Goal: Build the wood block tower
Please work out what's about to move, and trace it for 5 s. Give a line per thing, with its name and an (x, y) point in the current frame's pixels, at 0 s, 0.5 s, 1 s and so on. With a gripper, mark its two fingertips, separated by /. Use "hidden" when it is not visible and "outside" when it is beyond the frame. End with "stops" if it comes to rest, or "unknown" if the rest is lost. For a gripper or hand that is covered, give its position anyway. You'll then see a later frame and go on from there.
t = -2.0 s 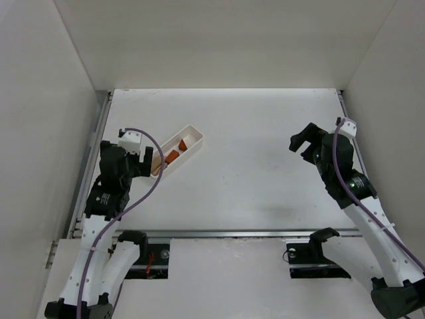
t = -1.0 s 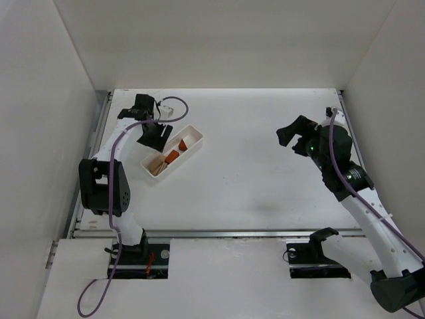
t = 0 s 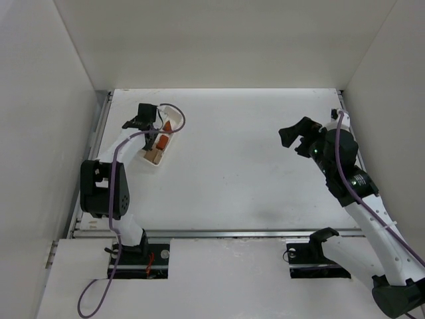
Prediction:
white rectangular tray: (161, 136) (140, 122) (164, 133) (196, 144) (204, 147) (198, 125) (183, 131) (183, 135) stops
red-brown roof block: (167, 126) (146, 118) hidden hidden (232, 143) stops
red-brown arch block: (162, 142) hidden hidden hidden (230, 162) stops
long light wood block: (152, 154) hidden hidden hidden (218, 177) stops
short light wood block: (150, 156) hidden hidden hidden (266, 179) (266, 179) (266, 179) (266, 179) (266, 179) (266, 177) (263, 166)
short light wood block: (157, 157) hidden hidden (207, 160) (210, 165) stops
robot's left gripper: (140, 145)/(142, 146) (137, 125)/(138, 126) (158, 141)/(159, 143) (193, 150)/(192, 152) (200, 160)/(199, 161) (190, 124)/(191, 125) (165, 145)/(167, 146) (161, 155)/(170, 158) (158, 137)/(173, 142) (172, 133)/(186, 140) (189, 136)/(199, 153)
robot's right gripper: (281, 129)/(301, 137) (278, 131)/(298, 138) (278, 135)/(297, 143) (278, 135)/(296, 143) (273, 138)/(291, 147) (260, 140)/(279, 148) (259, 152)/(279, 161) (256, 173)/(277, 180) (261, 176)/(277, 182) (262, 178)/(271, 180) (260, 164)/(267, 164)

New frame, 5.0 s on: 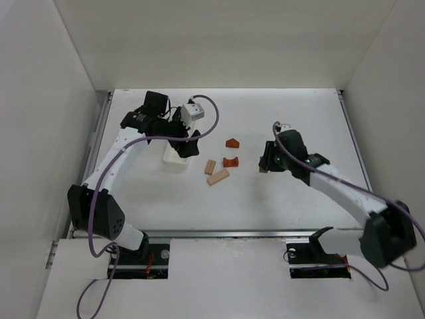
short light wood block: (263, 166) (253, 158) (237, 162) (230, 164) (232, 163) (232, 163) (232, 163) (232, 163) (232, 163) (223, 164) hidden
robot's left gripper: (189, 136)/(199, 153) (211, 122)/(207, 151) (230, 140)/(218, 167) (239, 154)/(229, 176) (238, 154)/(230, 172) (236, 154)/(230, 168) (235, 156)/(231, 167) (234, 157)/(231, 166) (234, 158)/(230, 166) (224, 158)/(222, 166) (198, 167)/(199, 175)
robot's right gripper: (260, 164)/(267, 164) (249, 161)/(254, 156) (234, 166)/(238, 159) (226, 169)/(229, 162) (227, 166)/(231, 159) (228, 166)/(232, 159) (228, 166)/(232, 159) (228, 166)/(232, 159) (228, 166)/(232, 159) (226, 172)/(240, 151) (231, 156)/(252, 149)

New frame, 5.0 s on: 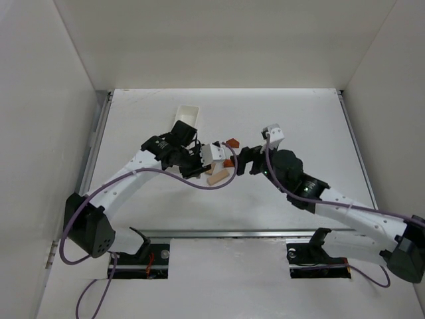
long light wood block: (218, 177) (218, 177) (218, 177) hidden hidden hidden (250, 169) stops
robot's left gripper: (198, 167)/(199, 175) (191, 174)/(194, 181) (187, 176)/(190, 184) (186, 175)/(189, 182) (186, 176)/(189, 184) (190, 177)/(192, 184) (200, 172)/(202, 180) stops
robot's right gripper: (231, 156)/(252, 149) (222, 171)/(242, 174) (215, 188)/(222, 187) (207, 188)/(212, 187) (198, 185)/(203, 184) (222, 172)/(227, 172) (233, 163)/(238, 163) stops

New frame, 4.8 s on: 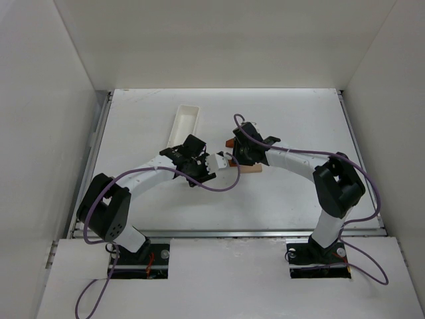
robot's left gripper: (199, 174)/(202, 183) (199, 175)/(201, 183) (198, 176)/(199, 183) (199, 176)/(199, 183) (199, 176)/(199, 185) (198, 175)/(198, 188) (198, 168)/(198, 183) (189, 158)/(195, 174) (179, 154)/(191, 169) stops
robot's right gripper: (233, 161)/(240, 162) (233, 162)/(240, 162) (233, 162)/(240, 162) (233, 162)/(240, 163) (233, 163)/(241, 164) (233, 163)/(241, 164) (231, 164)/(238, 165) (223, 170)/(227, 170) (223, 158)/(231, 158) (206, 162)/(220, 161) (206, 165)/(218, 165)

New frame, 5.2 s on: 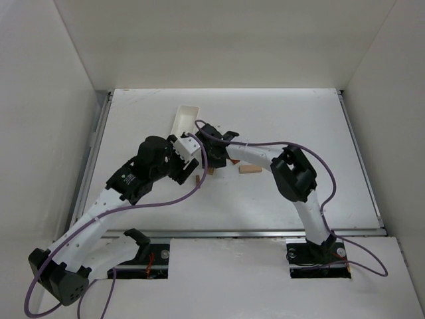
short light wood block: (211, 167) (216, 169) (222, 165) (221, 167) (217, 171) stops
robot's left gripper: (180, 154)/(193, 168) (182, 154)/(194, 169) (209, 148)/(210, 173) (213, 151)/(208, 176) (217, 154)/(211, 176) (217, 159)/(212, 180) (217, 159)/(214, 175) (218, 160)/(215, 173) (217, 163)/(215, 172) (216, 164)/(214, 173) (213, 164)/(213, 173)
robot's right gripper: (207, 167)/(216, 167) (222, 168)/(229, 167) (225, 159)/(230, 154) (218, 172)/(222, 164) (214, 176)/(217, 168) (214, 174)/(217, 166) (214, 174)/(217, 166) (213, 174)/(217, 166) (213, 173)/(217, 165) (213, 173)/(217, 164) (217, 176)/(231, 154)

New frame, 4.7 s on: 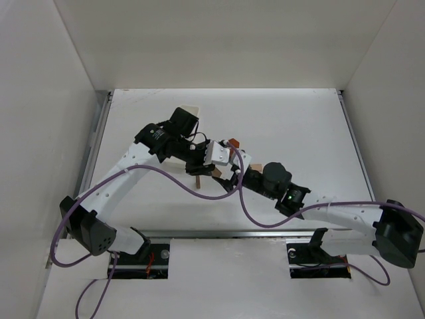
robot's left gripper: (214, 166)/(212, 174) (213, 161)/(214, 170) (224, 167)/(226, 174) (221, 175)/(224, 182) (221, 178)/(224, 185) stops
robot's right gripper: (212, 176)/(221, 158) (226, 176)/(242, 155) (258, 161)/(280, 154) (263, 161)/(285, 157) (263, 161)/(286, 157) (262, 162)/(284, 157) stops

